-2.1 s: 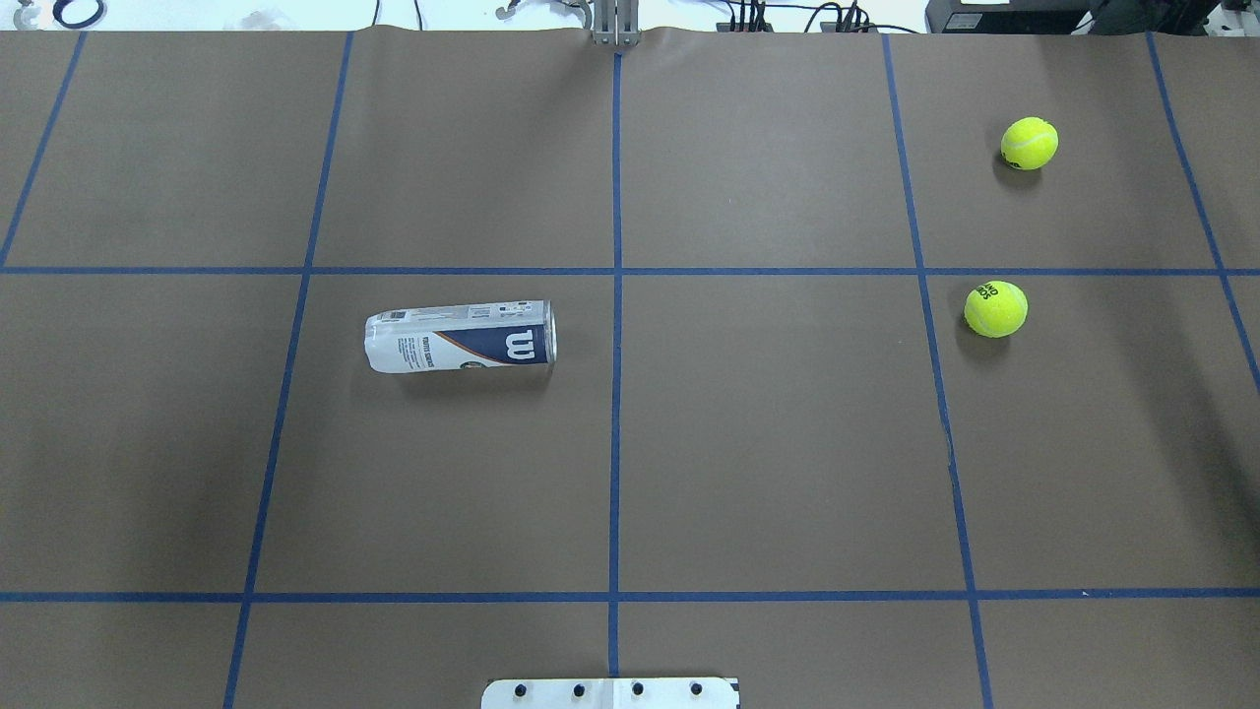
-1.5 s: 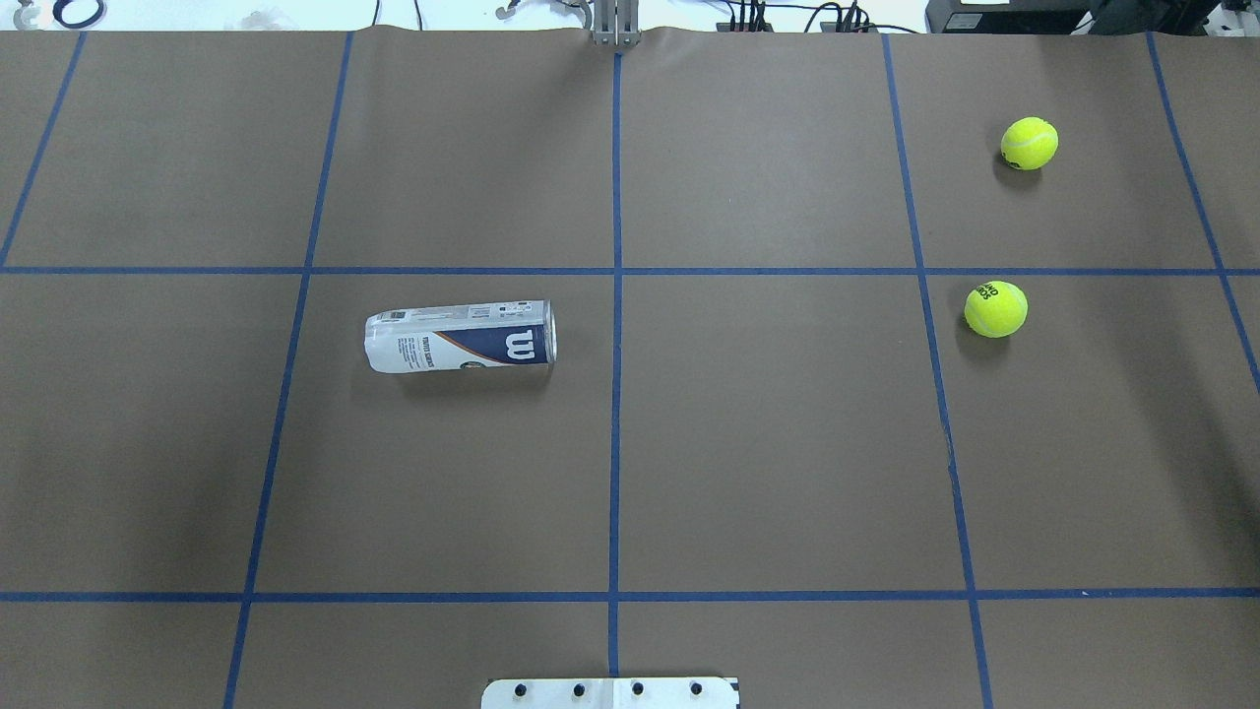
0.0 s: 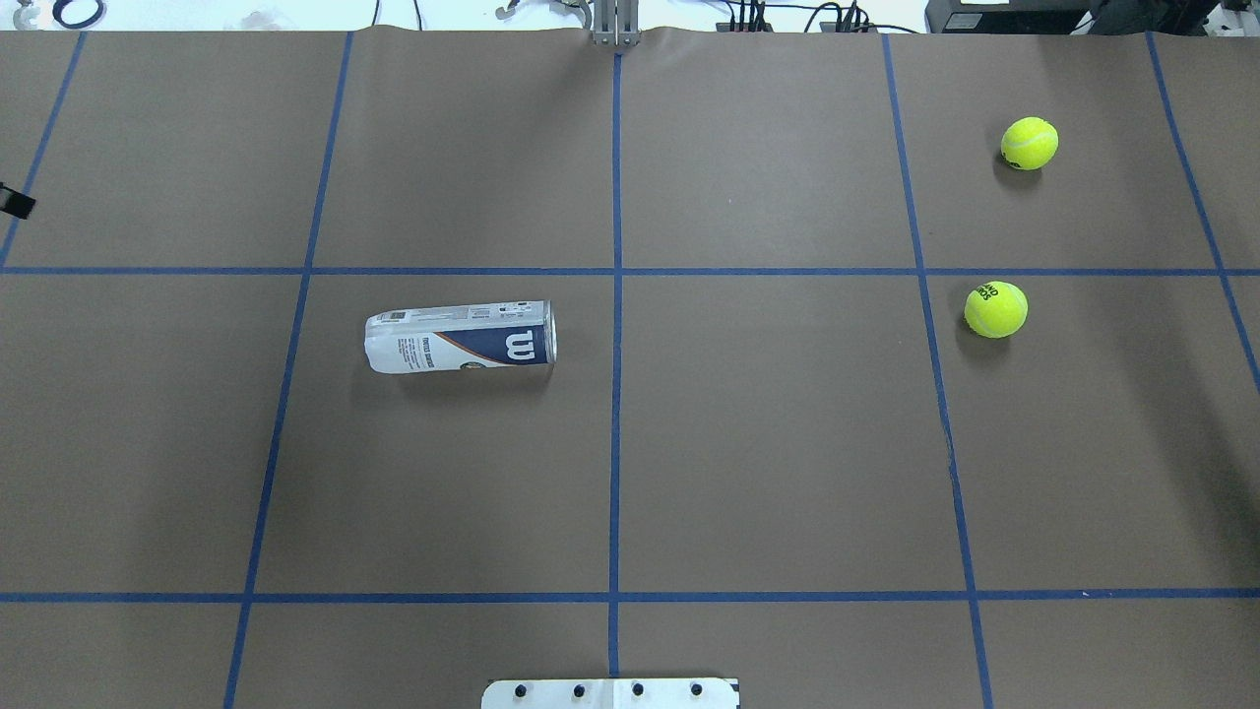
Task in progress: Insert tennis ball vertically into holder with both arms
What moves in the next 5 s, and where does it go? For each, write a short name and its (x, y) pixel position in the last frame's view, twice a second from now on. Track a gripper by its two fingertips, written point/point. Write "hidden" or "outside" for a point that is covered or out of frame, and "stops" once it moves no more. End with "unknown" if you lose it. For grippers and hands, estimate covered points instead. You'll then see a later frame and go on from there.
robot's left gripper: outside/(22, 216) (271, 194)/(306, 246) (442, 222)/(470, 288) (532, 269)/(552, 340) (548, 279)/(558, 351) (547, 282)/(545, 354) (542, 286)/(540, 357) stops

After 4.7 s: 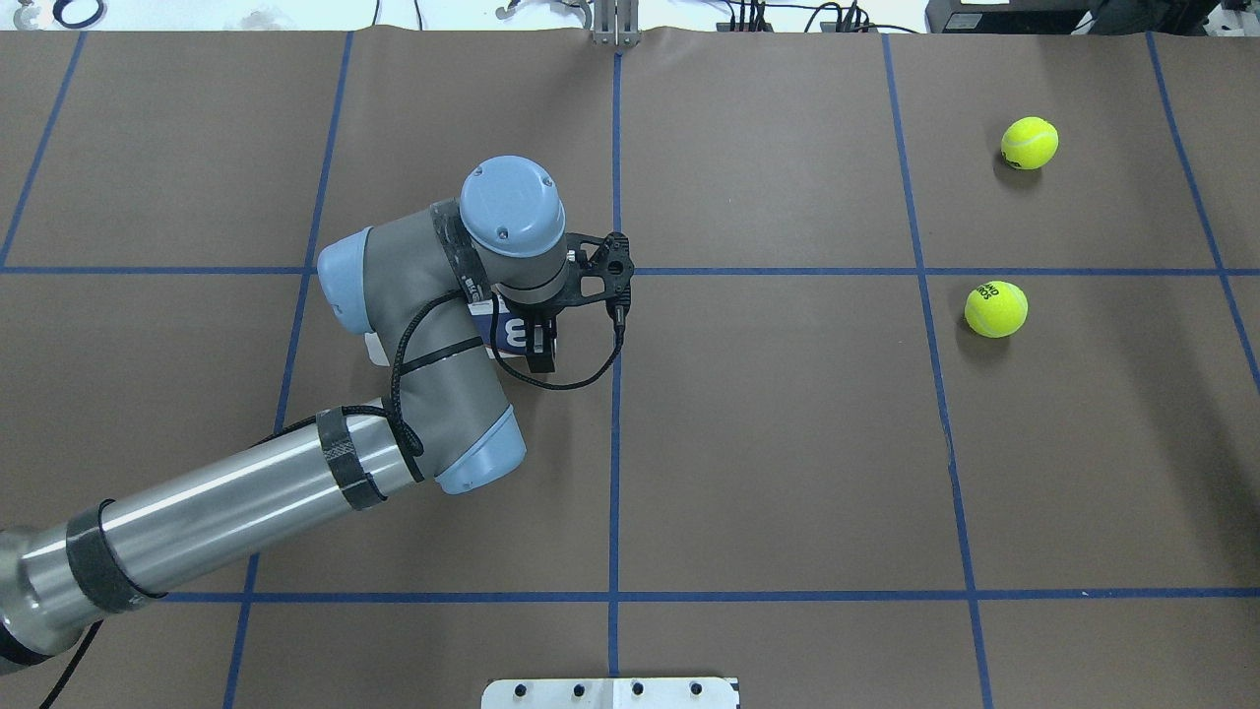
Wilson tennis ball can: (459, 331) (460, 330) (461, 329) (461, 329) (464, 326) (485, 311) (533, 279) (595, 243) (614, 245) (631, 247) (625, 257)
robot's left gripper: (545, 291)/(546, 357) (544, 292)/(546, 358) (546, 291)/(549, 357) (545, 292)/(547, 356) (547, 293)/(549, 353) (555, 286)/(558, 345) (587, 220)/(598, 285) (628, 171)/(653, 237) (638, 167)/(669, 230) (624, 180)/(656, 241) (615, 187)/(647, 248)

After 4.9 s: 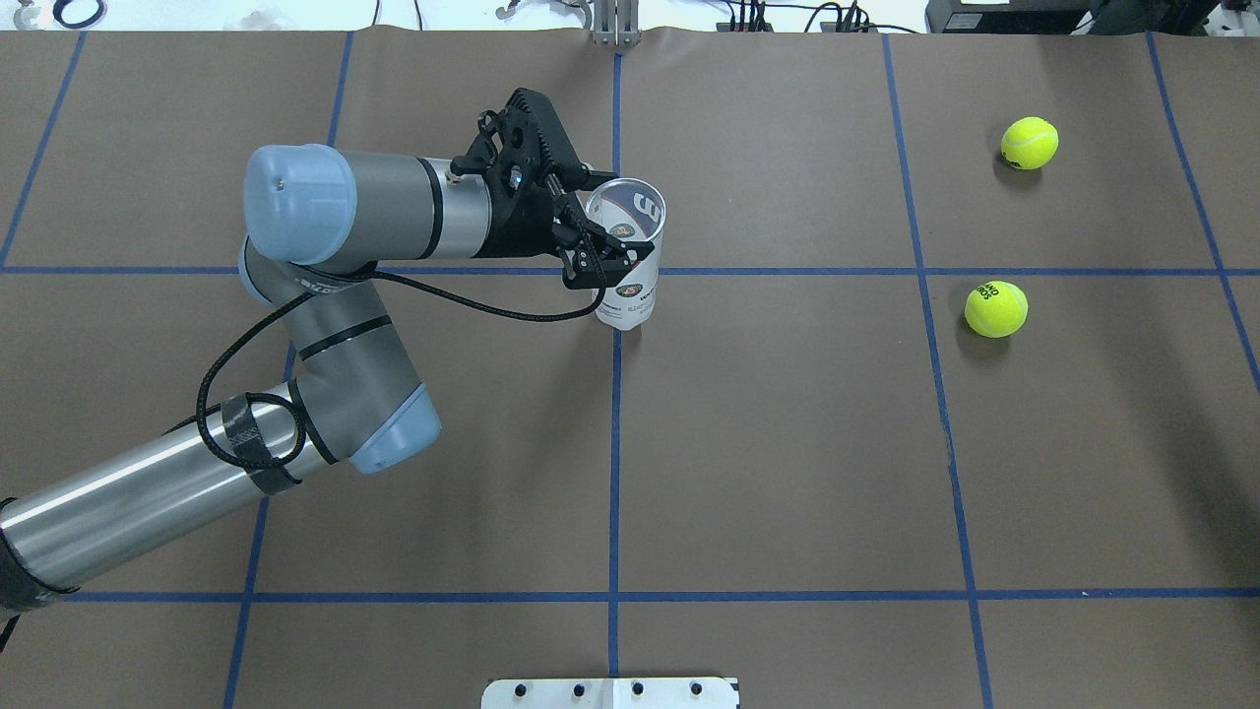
Wilson tennis ball can: (626, 254) (623, 265) (622, 272) (622, 274) (622, 274) (621, 274) (618, 276) stops
yellow tennis ball: (996, 309) (996, 309) (996, 309) (996, 309) (996, 309) (995, 308) (988, 305) (982, 302) (926, 277) (852, 245) (768, 217)
robot's left gripper: (616, 186)/(647, 247) (610, 197)/(642, 256) (612, 204)/(644, 263) (612, 205)/(644, 264) (612, 206)/(644, 265) (612, 206)/(644, 265) (611, 206)/(644, 265) (606, 209)/(638, 268) (598, 215)/(629, 273) stops
robot's right gripper: outside outside (1151, 295)/(1213, 280) (1020, 323)/(1083, 311) (983, 331)/(1045, 317) (959, 320)/(1021, 305) (956, 321)/(1009, 308) (950, 315)/(995, 304) (926, 300)/(973, 291) (841, 248)/(894, 249) (726, 214)/(784, 228)

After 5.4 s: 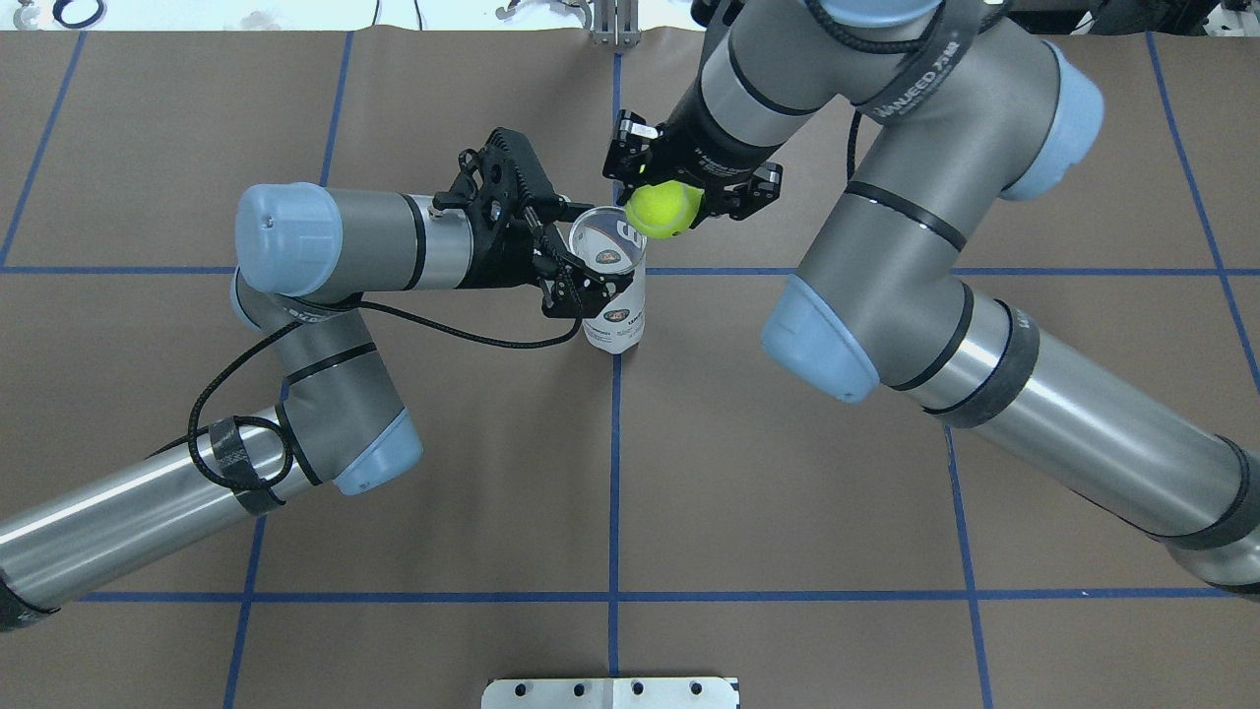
yellow tennis ball: (664, 205) (623, 224) (617, 227) (616, 228) (608, 237) (612, 309) stops
robot's right gripper: (618, 202)/(680, 222) (583, 219)/(646, 238) (582, 221)/(645, 239) (581, 221)/(644, 240) (579, 220)/(648, 241) (576, 220)/(650, 242) (585, 212)/(659, 235) (701, 157)/(771, 183) (889, 89)/(955, 110) (960, 66)/(1027, 83) (974, 84)/(1041, 98)

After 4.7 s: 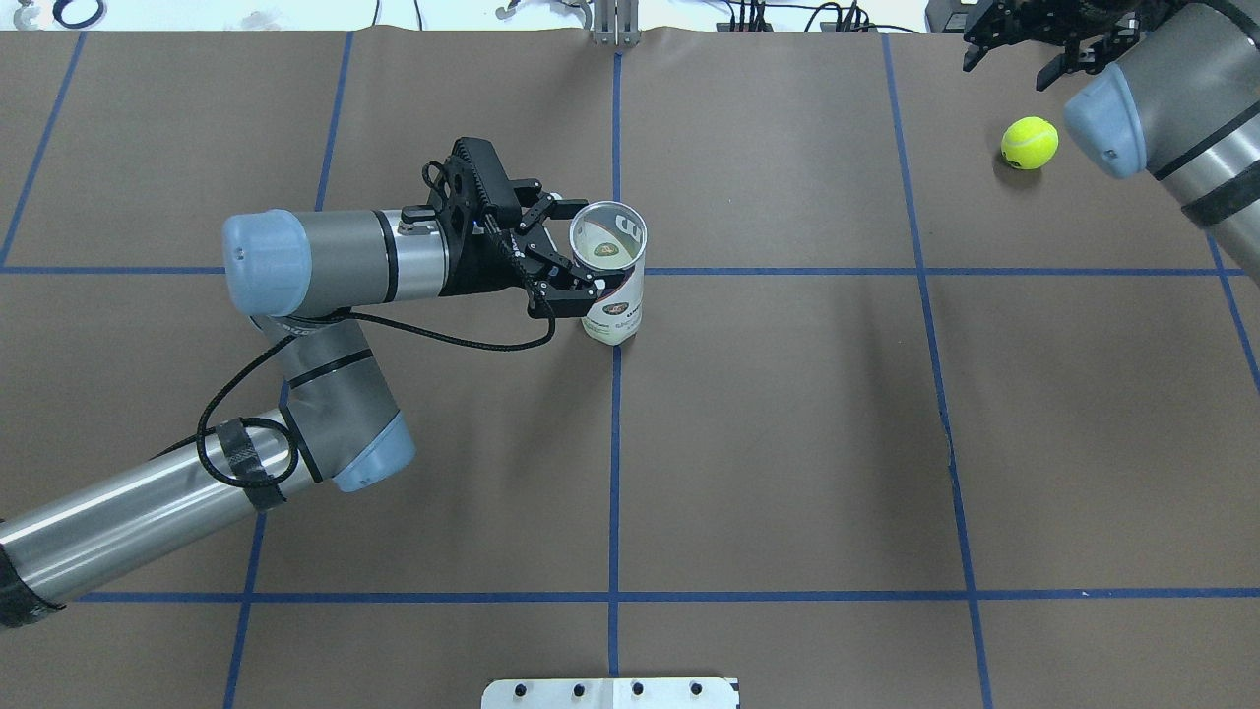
yellow tennis ball: (1030, 144) (1030, 144) (1030, 144) (1030, 144) (1030, 144) (1027, 140) (1017, 126) (985, 107) (856, 142) (728, 192) (658, 231)
robot's right gripper: (967, 70)/(1034, 87) (980, 95)/(1046, 108) (1006, 119)/(1074, 125) (996, 127)/(1063, 131) (993, 145)/(1058, 146) (997, 149)/(1055, 150) (998, 146)/(1046, 147) (954, 109)/(1002, 115) (827, 114)/(881, 130) (690, 184)/(750, 205) (618, 223)/(680, 243)

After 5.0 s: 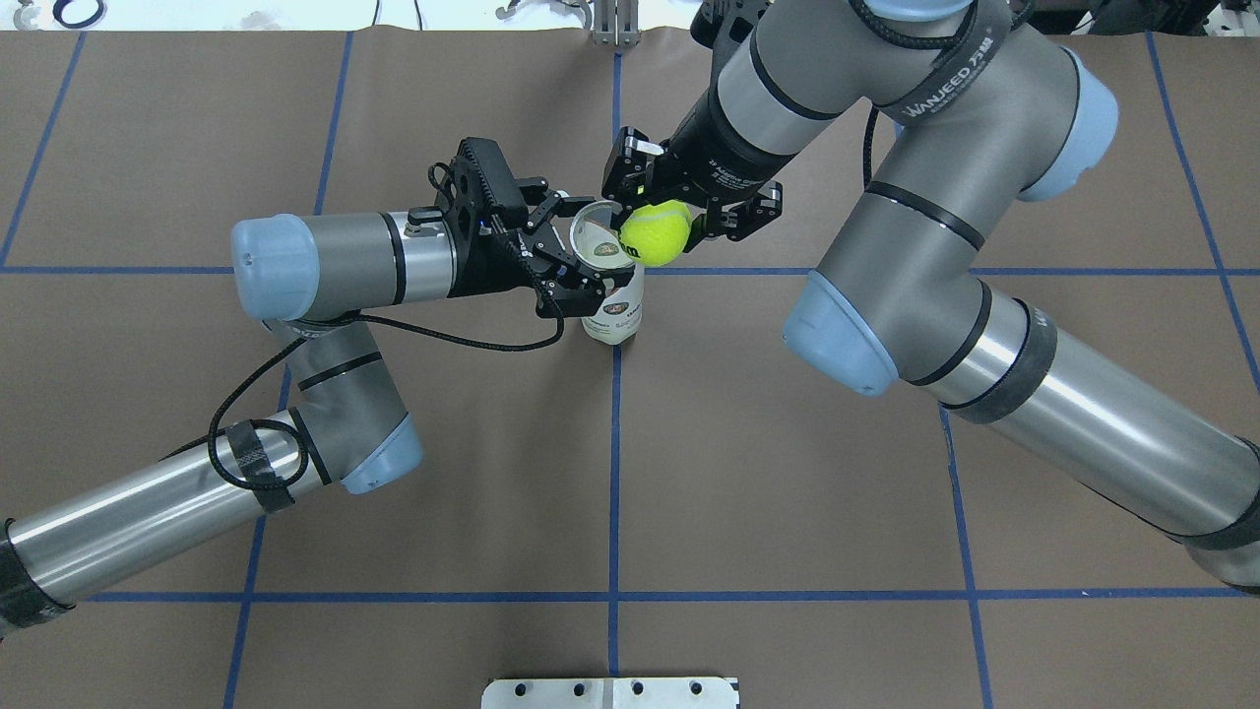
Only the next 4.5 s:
yellow tennis ball: (656, 232) (624, 220) (617, 220) (614, 221) (612, 225) (612, 247) (612, 269) stops
robot's left gripper: (595, 209)/(630, 274) (595, 210)/(630, 275) (594, 210)/(629, 275) (595, 210)/(630, 275) (595, 210)/(630, 275) (595, 210)/(630, 275) (584, 209)/(619, 274) (459, 212)/(493, 279) (316, 131)/(354, 191) (166, 62)/(214, 91)
robot's right gripper: (616, 223)/(678, 243) (585, 211)/(648, 231) (581, 210)/(643, 230) (578, 213)/(640, 232) (577, 215)/(640, 234) (567, 209)/(652, 235) (575, 203)/(659, 229) (666, 178)/(746, 205) (823, 163)/(898, 182) (1003, 160)/(1079, 164)

